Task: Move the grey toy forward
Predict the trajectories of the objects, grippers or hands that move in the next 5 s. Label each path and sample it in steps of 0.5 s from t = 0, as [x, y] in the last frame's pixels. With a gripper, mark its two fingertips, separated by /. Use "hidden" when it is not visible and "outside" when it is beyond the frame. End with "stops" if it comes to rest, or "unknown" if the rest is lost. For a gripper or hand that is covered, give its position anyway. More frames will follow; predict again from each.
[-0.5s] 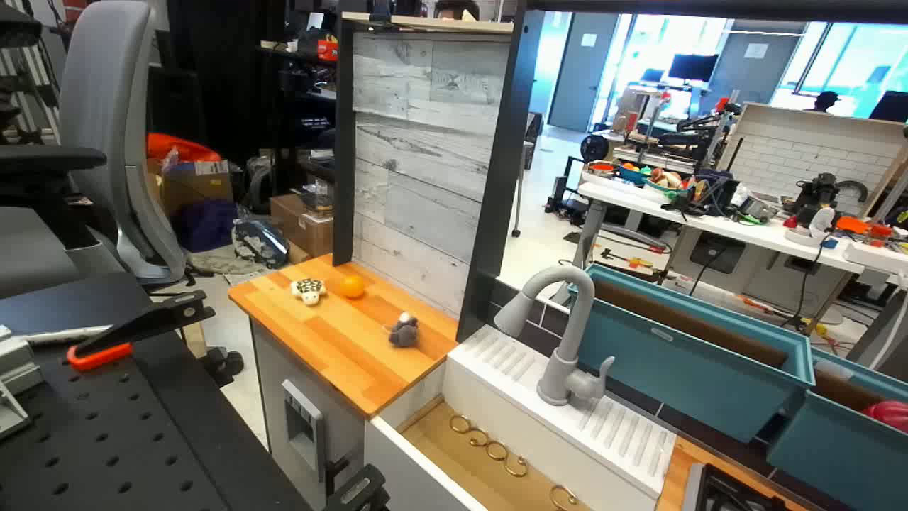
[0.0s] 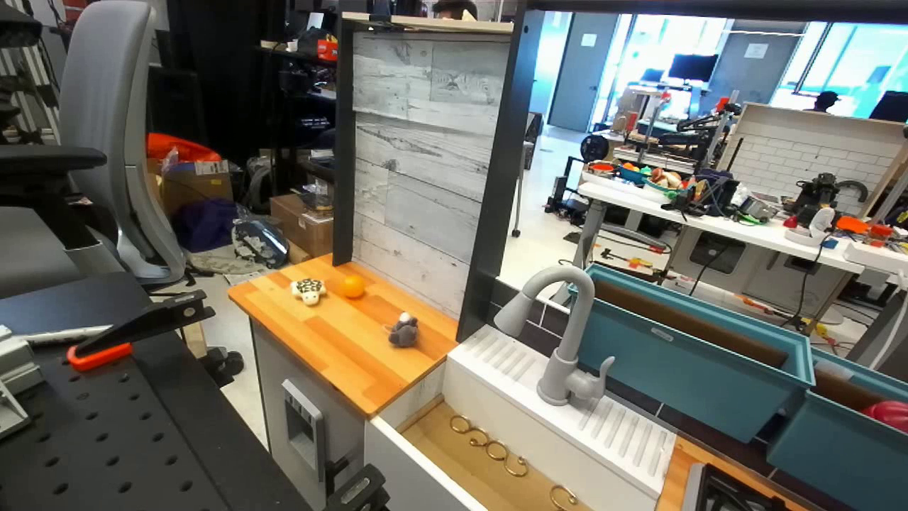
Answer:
gripper: outside outside outside [407, 131]/[348, 140] [398, 216]/[350, 212] [400, 281]/[360, 273] [426, 307]/[391, 292] [419, 309]/[384, 294] [420, 324]/[384, 309] [423, 338]/[396, 327] [408, 336]/[401, 333]

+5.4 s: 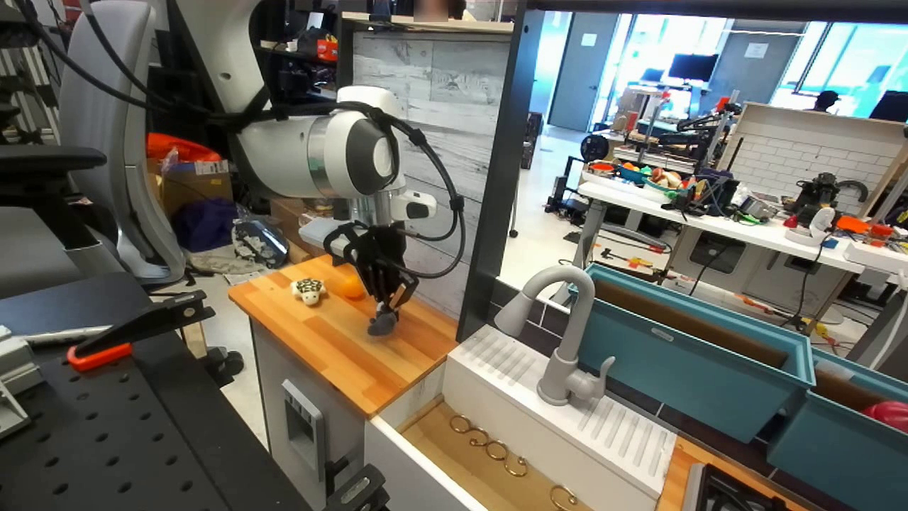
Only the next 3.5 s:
grey plush toy: [383, 319] [327, 317] [324, 328] [324, 339] stops
gripper: [392, 323]/[388, 321] [335, 322]/[331, 319] [332, 332]/[328, 330] [342, 340]/[325, 332] [354, 339]/[320, 322] [342, 325]/[306, 310] [324, 269]/[285, 257] [314, 261]/[274, 248]

